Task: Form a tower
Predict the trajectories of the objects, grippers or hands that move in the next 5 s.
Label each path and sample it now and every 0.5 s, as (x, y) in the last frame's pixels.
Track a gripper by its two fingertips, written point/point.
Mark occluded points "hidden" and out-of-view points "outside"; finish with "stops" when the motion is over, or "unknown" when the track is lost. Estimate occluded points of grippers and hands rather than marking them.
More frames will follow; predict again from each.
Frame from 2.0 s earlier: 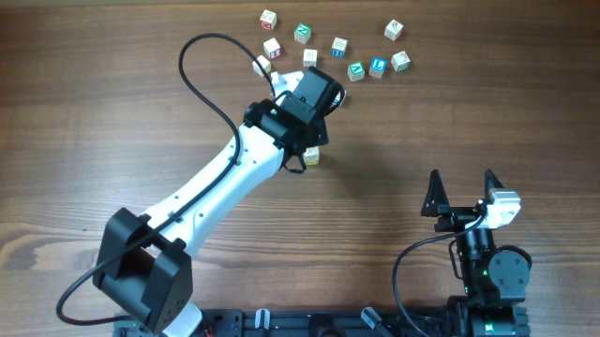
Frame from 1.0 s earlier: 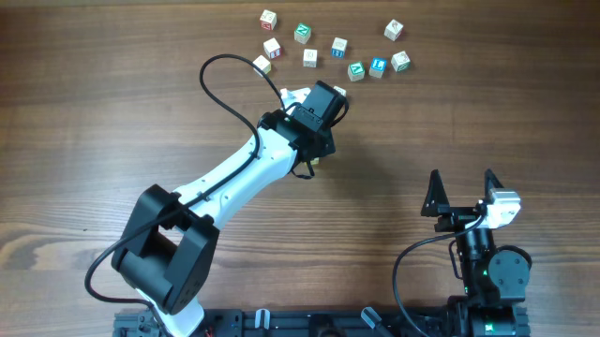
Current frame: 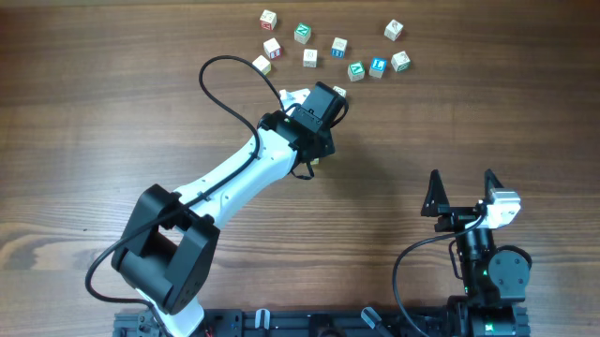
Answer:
robot's left gripper: (306, 143)/(314, 142) (306, 143)/(314, 142) (305, 143)/(316, 140) (304, 143)/(316, 140) (303, 143)/(317, 141) (283, 145)/(325, 136) (275, 89)/(323, 75) (262, 59)/(316, 50) (280, 107)/(326, 100) (293, 144)/(336, 140) (290, 156)/(331, 149)

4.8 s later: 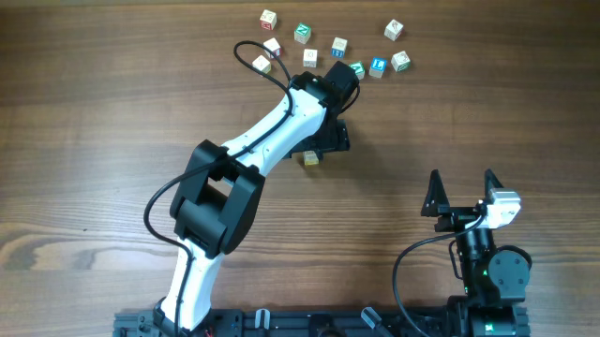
robot's left gripper: (291, 152)/(333, 147) (290, 156)/(330, 150) (292, 153)/(333, 146) (292, 153)/(334, 145) (291, 153)/(328, 145) (291, 154)/(329, 146) (291, 153)/(328, 145) (298, 156)/(318, 152) (302, 155)/(314, 152) stops

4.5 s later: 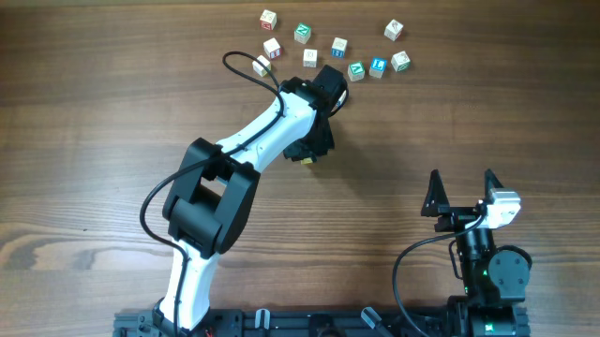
robot's left gripper: (302, 155)/(313, 153) (301, 155)/(312, 155) (299, 154)/(318, 154) (297, 156)/(319, 156) (299, 158)/(313, 159) (301, 158)/(312, 159) (295, 158)/(318, 159) (293, 157)/(320, 158) (295, 144)/(324, 145) (293, 150)/(323, 148) (297, 145)/(327, 141)

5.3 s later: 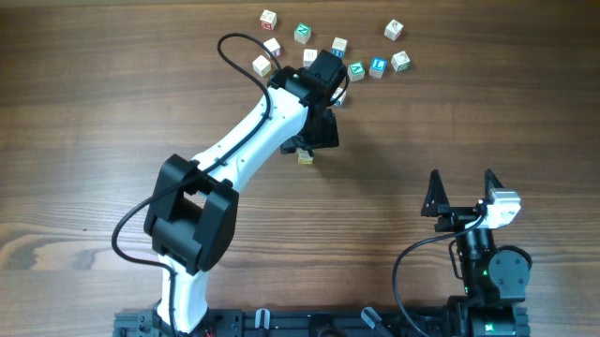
robot's left gripper: (297, 146)/(326, 142) (297, 147)/(326, 142) (297, 147)/(327, 142) (297, 147)/(327, 142) (297, 147)/(328, 141) (299, 148)/(329, 141) (292, 150)/(328, 143) (302, 158)/(335, 153) (294, 159)/(331, 151) (279, 149)/(323, 135) (166, 106)/(202, 68)
robot's right gripper: (435, 171)/(485, 170) (435, 171)/(485, 170) (435, 171)/(485, 170) (435, 171)/(485, 170) (435, 171)/(485, 170) (435, 171)/(485, 170) (435, 171)/(485, 170) (435, 171)/(485, 170) (435, 171)/(485, 170) (435, 171)/(485, 170) (453, 163)/(454, 175)

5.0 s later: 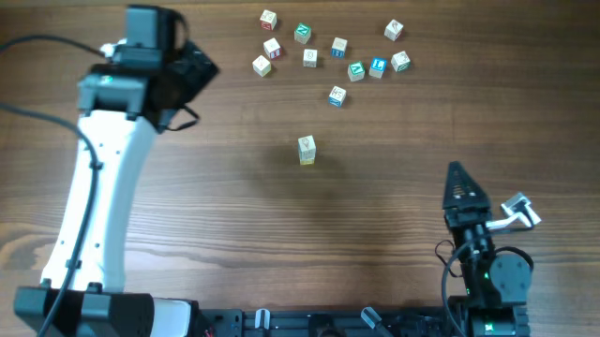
robot's left gripper: (166, 106)/(202, 68) (93, 111)/(117, 62) (97, 131)/(124, 83) stops
robot's right gripper: (453, 163)/(454, 175) (443, 118)/(471, 140) (433, 54)/(475, 78) (385, 8)/(429, 24) (354, 30)/(395, 44) (322, 47)/(367, 51) (324, 64)/(364, 75) (327, 85)/(352, 95) (328, 99)/(343, 103) (338, 106)/(349, 106) (353, 117)/(366, 116)

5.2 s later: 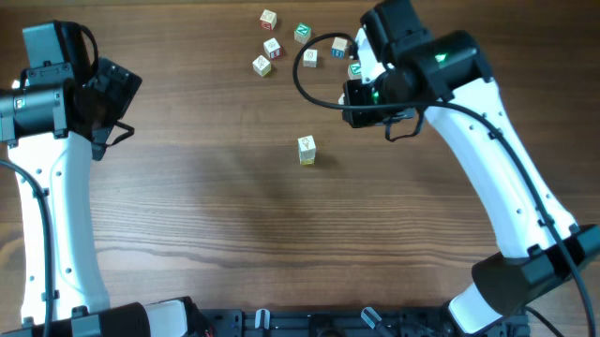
robot's right gripper: (346, 116)/(359, 114) (314, 139)/(327, 136) (310, 141)/(322, 139) (307, 147)/(319, 144) (303, 149)/(315, 146) (303, 148)/(315, 145) (306, 151)/(318, 148) (304, 149)/(317, 146) (304, 150)/(317, 147) (298, 151)/(323, 146) (285, 149)/(329, 139)

